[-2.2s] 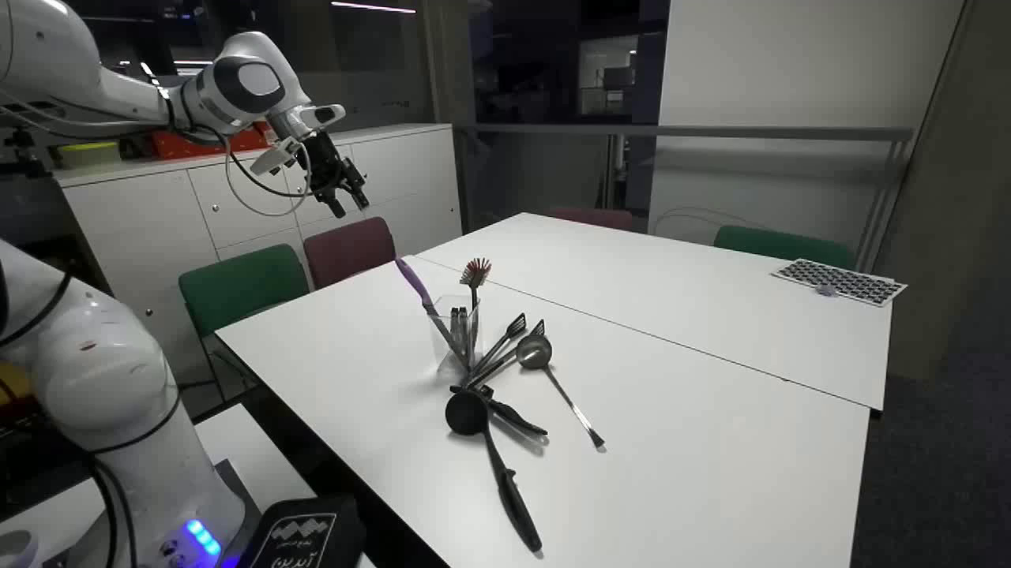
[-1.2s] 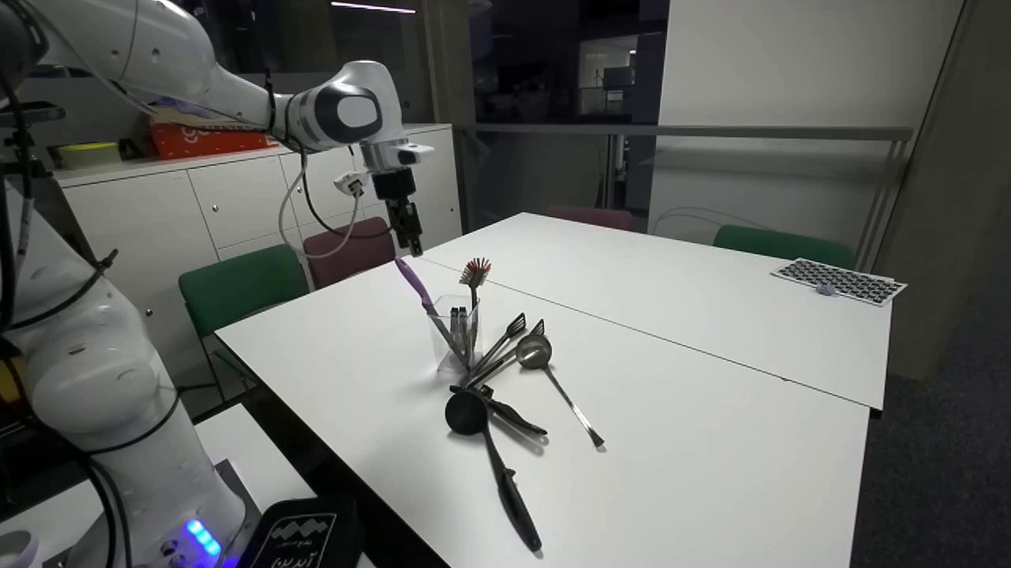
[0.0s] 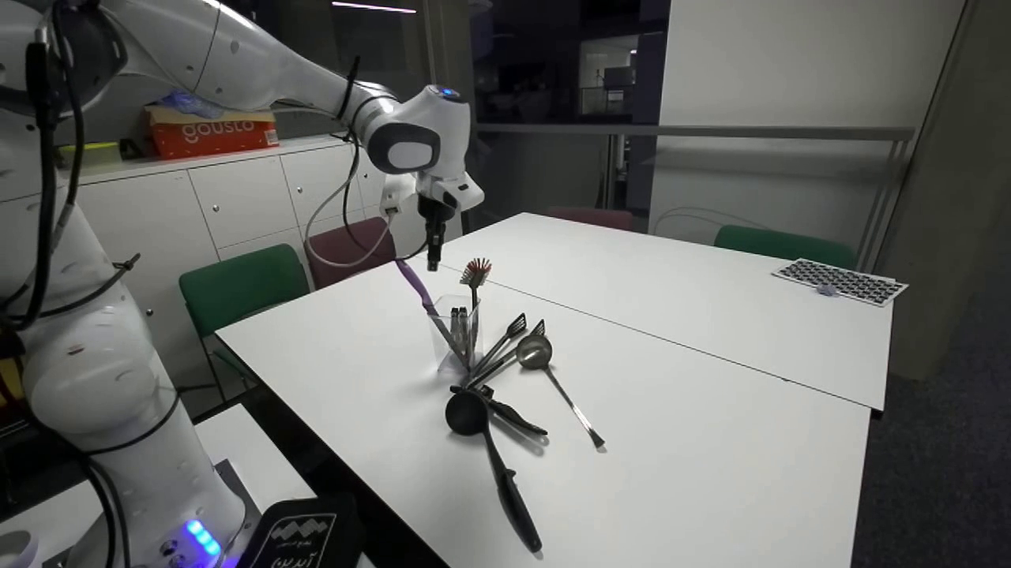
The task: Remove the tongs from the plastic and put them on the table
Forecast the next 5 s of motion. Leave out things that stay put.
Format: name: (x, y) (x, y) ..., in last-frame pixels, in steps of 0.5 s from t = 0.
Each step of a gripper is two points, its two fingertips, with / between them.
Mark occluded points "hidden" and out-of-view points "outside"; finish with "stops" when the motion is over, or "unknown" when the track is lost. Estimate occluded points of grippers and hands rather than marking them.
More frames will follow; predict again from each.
metal tongs with red trim: (461, 339) (461, 339) (461, 339) (461, 339) (461, 339) (462, 338) (462, 336) (464, 332) (482, 292) (479, 256) (499, 293)
gripper: (435, 271)/(435, 246) (467, 298)/(474, 266) (472, 306)/(477, 273) (464, 313)/(468, 282) (462, 319)/(466, 288) (462, 319)/(465, 293) (462, 312)/(463, 304) (464, 311)/(465, 304) (478, 283)/(477, 276) (474, 244)/(473, 237) (483, 257)/(483, 250)

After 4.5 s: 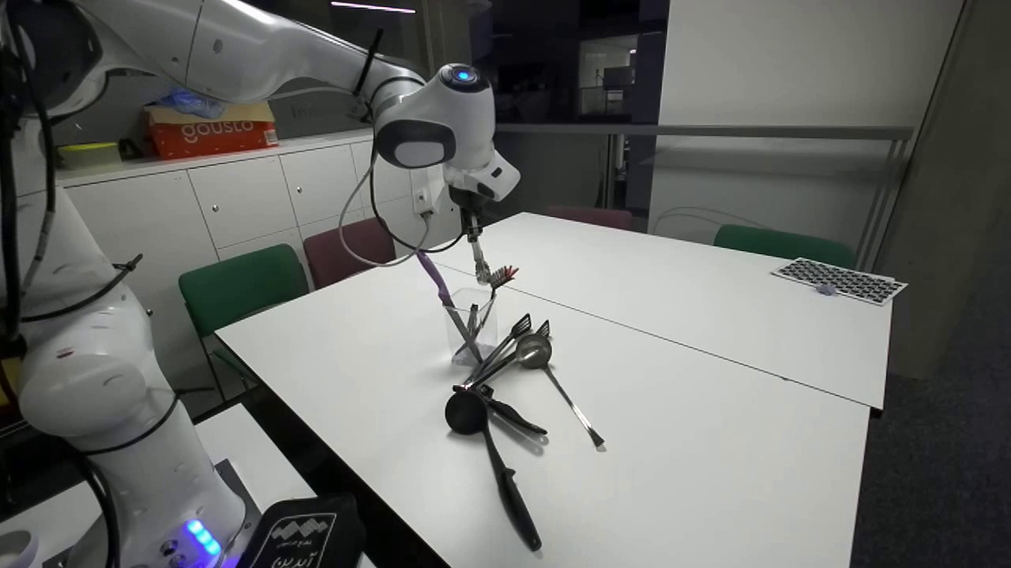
metal tongs with red trim: (479, 254) (501, 295) (523, 337) (569, 412) (604, 444) (595, 449) (580, 449) (584, 432) (613, 415) (626, 418) (639, 350)
gripper: (474, 242)/(473, 236) (484, 260)/(484, 253) (506, 311)/(508, 303) (548, 381)/(552, 373) (585, 400)/(592, 393) (552, 399)/(561, 397) (540, 401)/(550, 402) (574, 378)/(583, 376) (577, 360)/(587, 357) (607, 394)/(620, 390) (611, 313)/(621, 307)

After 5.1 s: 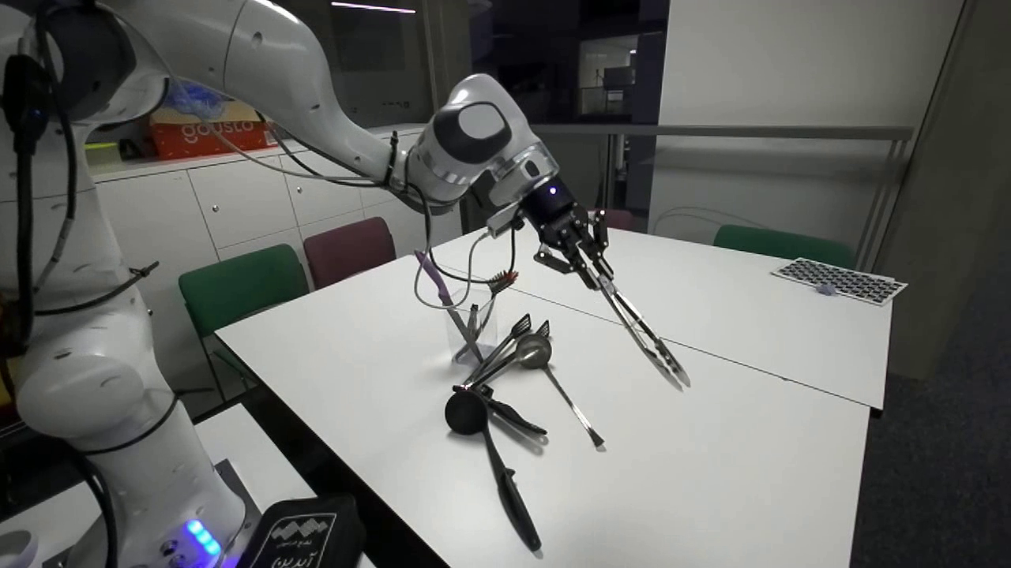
metal tongs with red trim: (638, 323) (633, 263) (623, 246) (614, 281) (602, 302) (588, 275) (583, 269) (576, 310) (580, 324) (584, 321) (597, 335)
gripper: (602, 288)/(611, 281) (596, 239)/(601, 231) (586, 231)/(588, 222) (583, 235)/(586, 226) (569, 294)/(575, 286) (562, 246)/(571, 239) (564, 238)/(574, 232) (562, 314)/(571, 310) (570, 311)/(580, 307) (575, 315)/(584, 312) (589, 336)/(599, 333)

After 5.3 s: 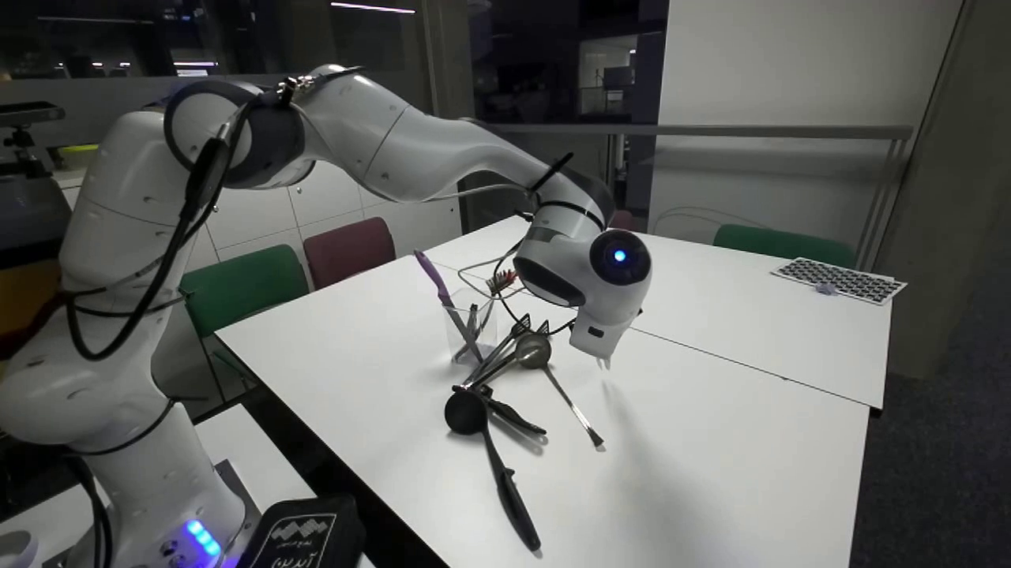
metal tongs with red trim: (603, 342) (616, 355) hidden hidden (588, 394) (613, 392) (628, 390) (627, 398) stops
gripper: (597, 337)/(606, 334) (610, 345)/(619, 342) (628, 340)/(637, 338) (599, 380)/(607, 379) (593, 417)/(601, 415) (633, 413)/(641, 410) (651, 390)/(658, 385) (647, 393)/(655, 388) (621, 393)/(622, 393) (666, 401)/(675, 394) (676, 311)/(694, 280)

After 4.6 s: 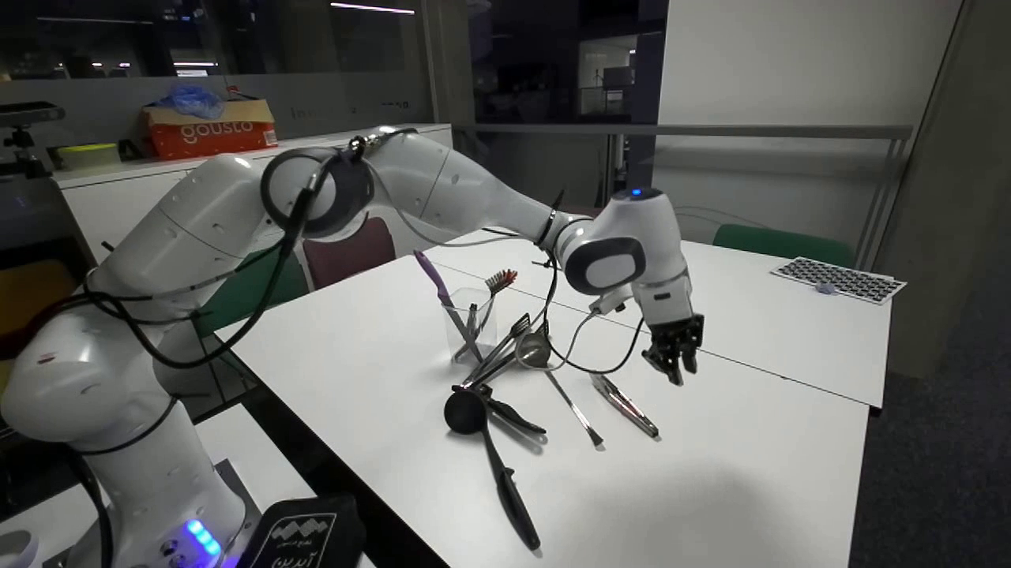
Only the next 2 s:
gripper: (678, 385)/(690, 374) (662, 297)/(682, 261) (561, 282)/(584, 248) (508, 317)/(535, 286) (509, 317)/(536, 287)

